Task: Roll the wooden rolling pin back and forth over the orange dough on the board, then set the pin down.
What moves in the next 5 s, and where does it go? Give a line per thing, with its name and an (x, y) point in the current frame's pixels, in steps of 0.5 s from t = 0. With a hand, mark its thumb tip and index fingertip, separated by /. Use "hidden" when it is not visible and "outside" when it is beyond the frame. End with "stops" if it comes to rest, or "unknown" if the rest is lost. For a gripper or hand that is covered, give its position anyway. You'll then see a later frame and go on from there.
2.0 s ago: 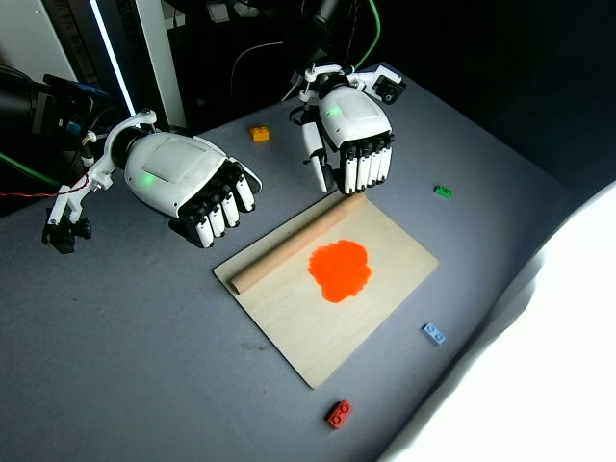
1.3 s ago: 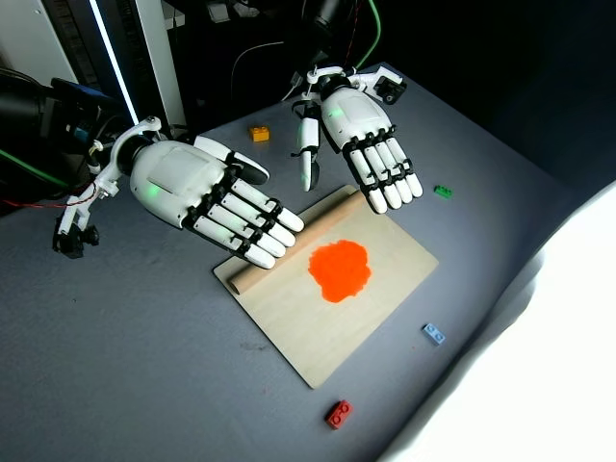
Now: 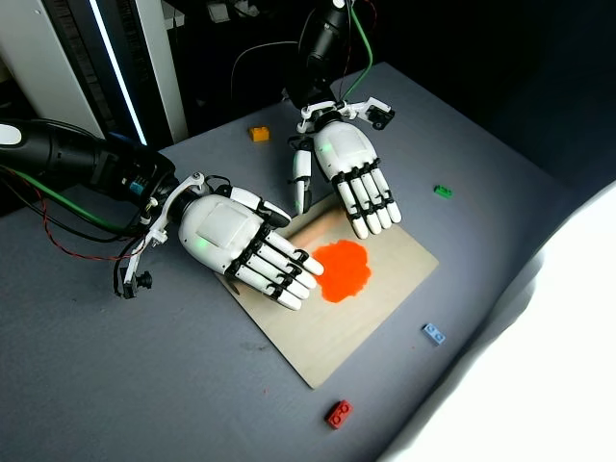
wooden rolling pin: (299, 242) (300, 242) (303, 244) (305, 246) (307, 249) (311, 253) (315, 257) (318, 260) (323, 264) (329, 270) (335, 274)
left robot hand: (289, 222)/(321, 270) (291, 230)/(324, 277) (290, 240)/(322, 282) (293, 242)/(326, 284) (298, 243)/(332, 285) (302, 248)/(336, 290) (305, 252)/(340, 295) (309, 256)/(343, 299) (311, 260)/(345, 305) (317, 265)/(351, 311) (322, 270)/(357, 318)
right robot hand: (300, 214)/(363, 238) (305, 218)/(365, 242) (312, 223)/(368, 246) (315, 226)/(371, 249) (318, 230)/(375, 253) (320, 234)/(377, 257) (321, 237)/(379, 260) (321, 241)/(380, 264) (322, 243)/(381, 266) (326, 248)/(387, 271) (329, 253)/(391, 278)

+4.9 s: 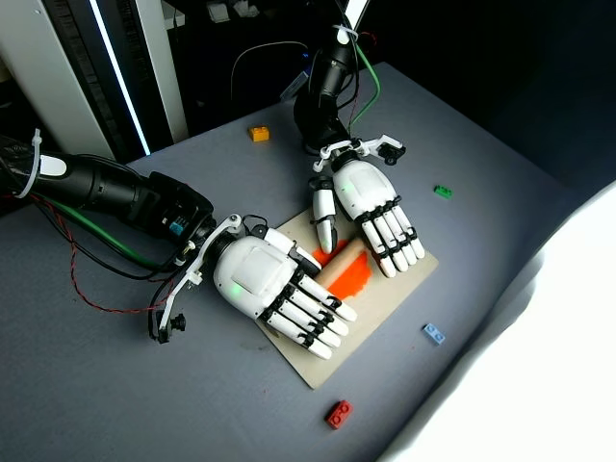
wooden rolling pin: (334, 273) (338, 277) (341, 281) (346, 285) (349, 289) (353, 293) (356, 296) (358, 299) stops
left robot hand: (321, 269)/(355, 318) (326, 272)/(362, 321) (329, 278)/(365, 328) (333, 283)/(369, 335) (335, 286)/(370, 339) (337, 289)/(372, 344) (339, 291)/(373, 347) (341, 292)/(376, 349) (342, 292)/(378, 348) (343, 291)/(380, 347) (344, 288)/(380, 343)
right robot hand: (328, 252)/(391, 276) (333, 258)/(394, 283) (341, 263)/(402, 288) (344, 269)/(406, 294) (348, 273)/(412, 298) (353, 278)/(419, 302) (356, 282)/(423, 305) (359, 284)/(425, 307) (361, 285)/(428, 307) stops

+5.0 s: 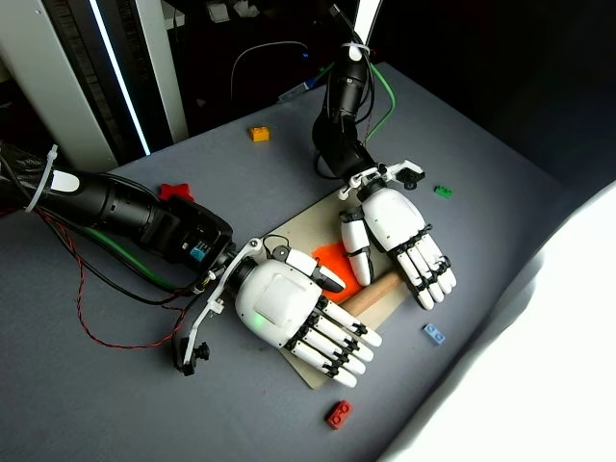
wooden rolling pin: (361, 302) (360, 301) (359, 301) (358, 300) (357, 298) (355, 296) (353, 294) (350, 292) (346, 288) (341, 283) (337, 278)
left robot hand: (344, 288)/(380, 343) (343, 282)/(379, 336) (343, 281)/(378, 334) (343, 280)/(377, 332) (344, 278)/(373, 329) (340, 274)/(369, 324) (338, 270)/(367, 320) (335, 267)/(365, 316) (332, 262)/(362, 310) (329, 256)/(359, 303) (324, 250)/(356, 296)
right robot hand: (366, 285)/(428, 309) (367, 284)/(429, 308) (367, 283)/(426, 307) (362, 279)/(423, 303) (361, 273)/(415, 299) (359, 271)/(413, 297) (356, 266)/(409, 293) (353, 261)/(405, 288) (348, 256)/(399, 283) (342, 249)/(393, 277) (338, 241)/(389, 268)

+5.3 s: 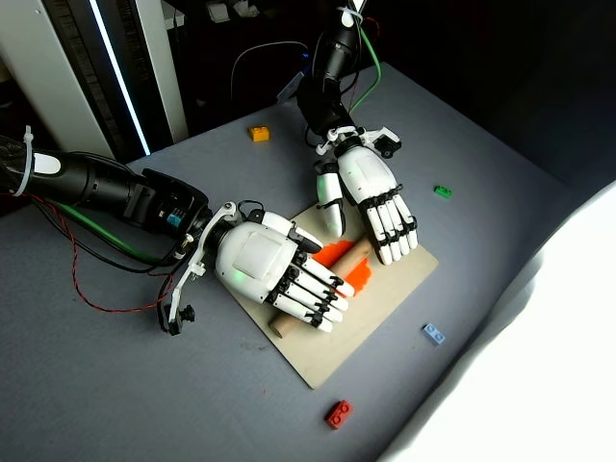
wooden rolling pin: (334, 275) (332, 272) (329, 269) (325, 266) (320, 262) (317, 259) (313, 256) (309, 252) (306, 249) (305, 248) (298, 241)
left robot hand: (321, 247)/(353, 293) (321, 245)/(352, 291) (319, 242)/(350, 286) (314, 238)/(346, 282) (310, 236)/(342, 280) (307, 235)/(339, 278) (301, 233)/(333, 276) (297, 230)/(329, 272) (295, 227)/(326, 269) (295, 227)/(327, 269) (299, 228)/(331, 270)
right robot hand: (337, 237)/(387, 264) (333, 231)/(381, 259) (329, 229)/(377, 257) (325, 226)/(372, 256) (322, 223)/(369, 253) (320, 220)/(367, 250) (317, 216)/(363, 247) (312, 213)/(357, 244) (307, 209)/(351, 241) stops

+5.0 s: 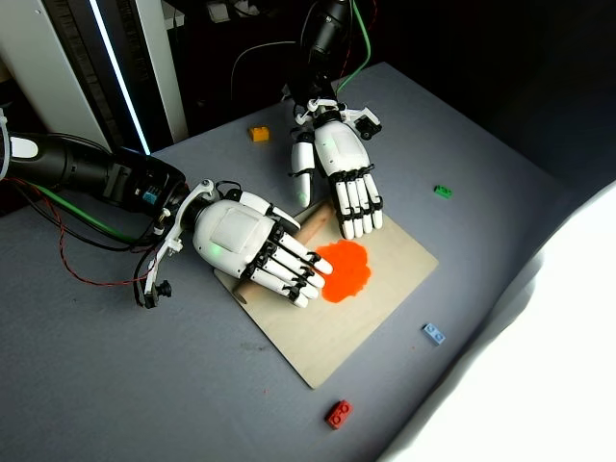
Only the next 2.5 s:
left robot hand: (299, 228)/(331, 270) (299, 228)/(331, 270) (304, 227)/(335, 269) (318, 231)/(354, 277) (315, 234)/(340, 288) (313, 236)/(329, 296)
right robot hand: (304, 207)/(348, 239) (305, 207)/(349, 239) (308, 209)/(355, 242) (318, 209)/(363, 245) (318, 186)/(358, 221) (318, 168)/(354, 201)

